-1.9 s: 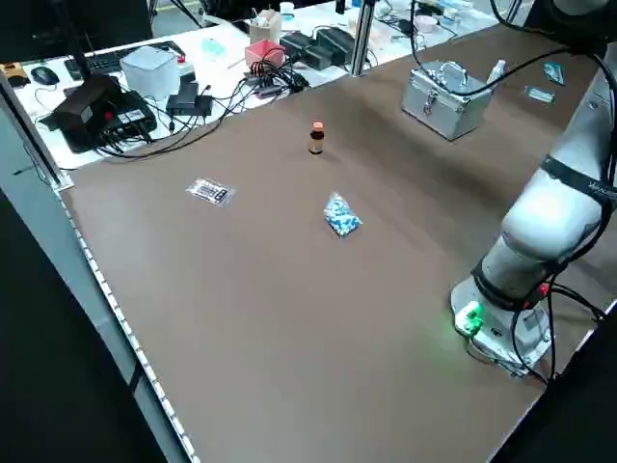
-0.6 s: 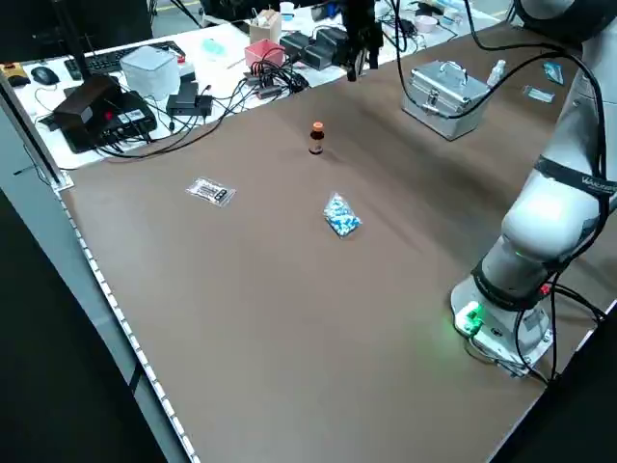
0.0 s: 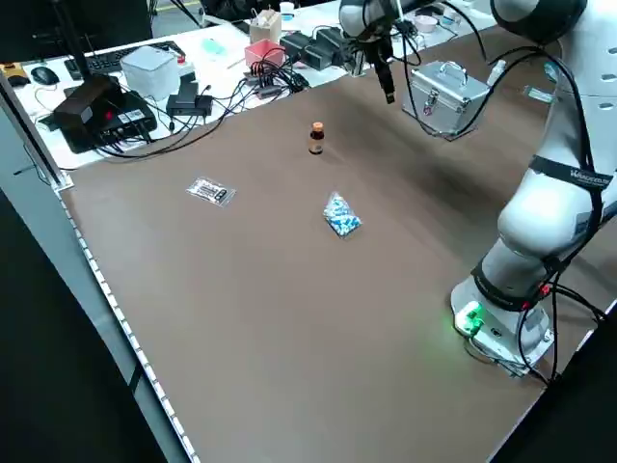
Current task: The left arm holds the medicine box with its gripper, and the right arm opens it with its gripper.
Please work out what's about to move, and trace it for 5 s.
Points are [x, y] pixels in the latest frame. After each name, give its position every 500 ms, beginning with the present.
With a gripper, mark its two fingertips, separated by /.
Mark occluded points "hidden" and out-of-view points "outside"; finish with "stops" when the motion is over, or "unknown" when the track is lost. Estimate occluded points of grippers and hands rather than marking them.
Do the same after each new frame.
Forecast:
left gripper: [368, 87]/[390, 102] [387, 93]/[410, 103] [401, 98]/[425, 104] [408, 98]/[432, 105] [415, 98]/[439, 106] [420, 103]/[436, 108] [424, 107]/[434, 110] stops
right gripper: outside outside [428, 62]/[442, 57] [438, 68]/[452, 63] [447, 73]/[463, 69] [449, 73]/[460, 72] [450, 73]/[458, 74] [451, 72]/[458, 74] [451, 71]/[458, 73] [452, 69]/[459, 71] [458, 62]/[465, 65]

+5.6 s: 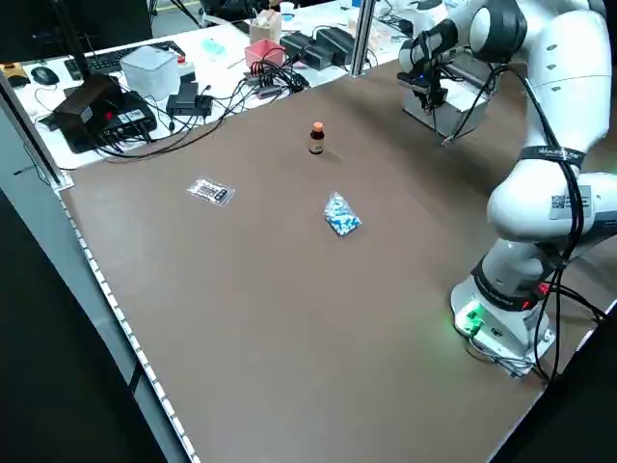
left gripper: [425, 108]/[433, 110] [425, 108]/[433, 110] [425, 108]/[433, 110] [425, 108]/[433, 110] [418, 97]/[431, 103] [405, 81]/[426, 91] [379, 63]/[398, 74] [354, 47]/[371, 56] [344, 38]/[363, 34] [338, 32]/[360, 21] [338, 27]/[361, 16]
right gripper: [466, 54]/[472, 57] [474, 48]/[481, 51] [479, 47]/[486, 50] [483, 47]/[489, 50] outside outside outside outside outside outside outside

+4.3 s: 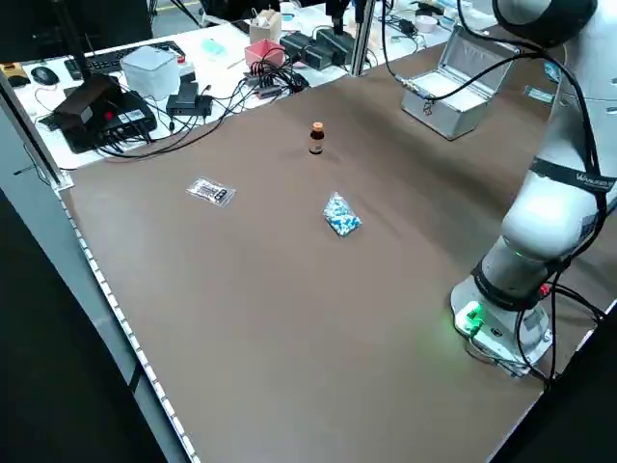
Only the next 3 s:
left gripper: [338, 34]/[360, 23] [338, 29]/[360, 18] [338, 24]/[361, 13] [338, 20]/[362, 10] [338, 20]/[362, 10] [341, 19]/[367, 10] [351, 17]/[379, 11]

